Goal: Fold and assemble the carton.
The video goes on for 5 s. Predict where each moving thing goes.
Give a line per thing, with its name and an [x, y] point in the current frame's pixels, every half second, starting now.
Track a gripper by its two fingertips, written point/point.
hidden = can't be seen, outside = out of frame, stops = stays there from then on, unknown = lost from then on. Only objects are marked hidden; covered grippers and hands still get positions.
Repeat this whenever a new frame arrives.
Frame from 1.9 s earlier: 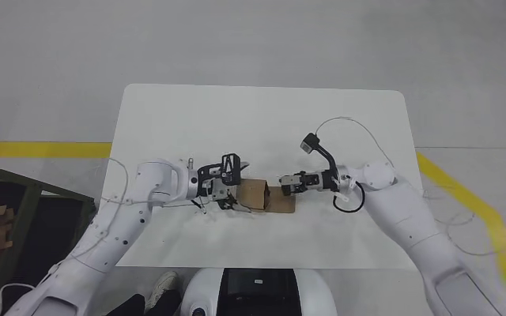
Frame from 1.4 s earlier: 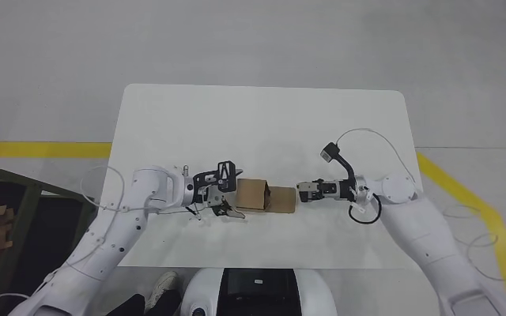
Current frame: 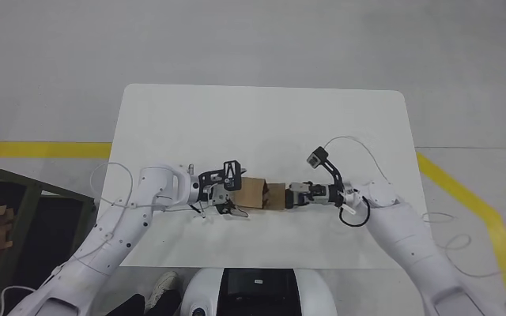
brown cardboard carton: [258, 194] [259, 195] [257, 195] [254, 195] [252, 196] [249, 196] stops
robot's right gripper: [292, 186]/[281, 198] [298, 182]/[294, 192] [285, 190]/[282, 202] [287, 185]/[276, 200] [279, 187]/[269, 201] [271, 188]/[264, 199] [263, 193]/[260, 198] [259, 198]/[259, 200] [259, 199]/[261, 200] stops

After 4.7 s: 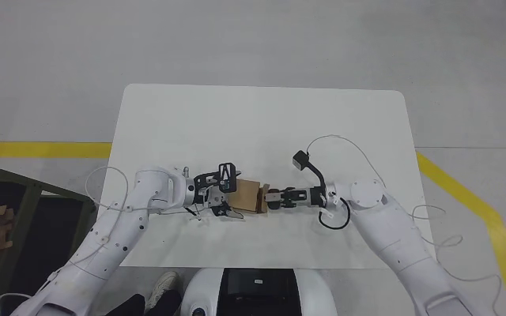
robot's left gripper: [239, 172]/[242, 219] [238, 172]/[241, 219] [238, 172]/[241, 220] [239, 173]/[242, 220] [237, 173]/[241, 220] [238, 172]/[241, 219] [235, 170]/[240, 217] [194, 138]/[208, 186] [155, 95]/[182, 136] [141, 78]/[172, 117] [141, 78]/[172, 118]
robot's right gripper: [265, 197]/[266, 199] [262, 199]/[264, 200] [258, 198]/[259, 199] [254, 198]/[257, 198] [260, 202]/[260, 202] [253, 208]/[253, 208] [257, 201]/[261, 201] [272, 203]/[278, 198] [263, 241]/[266, 220] [234, 259]/[242, 235] [231, 228]/[249, 212]

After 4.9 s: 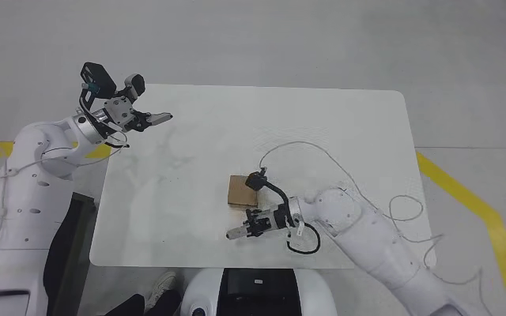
brown cardboard carton: [244, 193] [246, 184] [248, 176] [248, 176] [246, 176] [247, 172] [247, 171] [282, 156] [309, 146] [307, 153] [293, 165]
robot's right gripper: [229, 237]/[245, 220] [244, 206]/[266, 183] [251, 207]/[277, 170] [241, 204]/[268, 167] [239, 200]/[265, 166] [242, 190]/[261, 166] [246, 187]/[264, 165] [295, 163]/[283, 154] [357, 153]/[306, 146] [333, 158]/[300, 150] [300, 177]/[313, 161]

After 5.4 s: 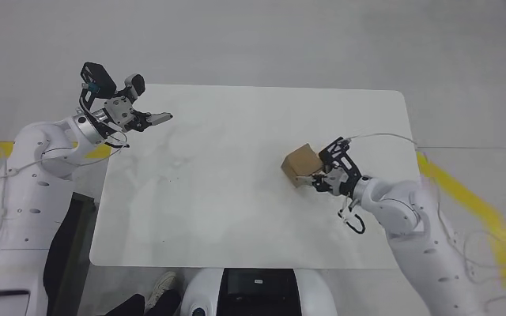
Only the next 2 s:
robot's right gripper: [297, 179]/[318, 162] [292, 182]/[313, 165] [293, 179]/[322, 154] [345, 132]/[383, 122] [355, 121]/[394, 113]

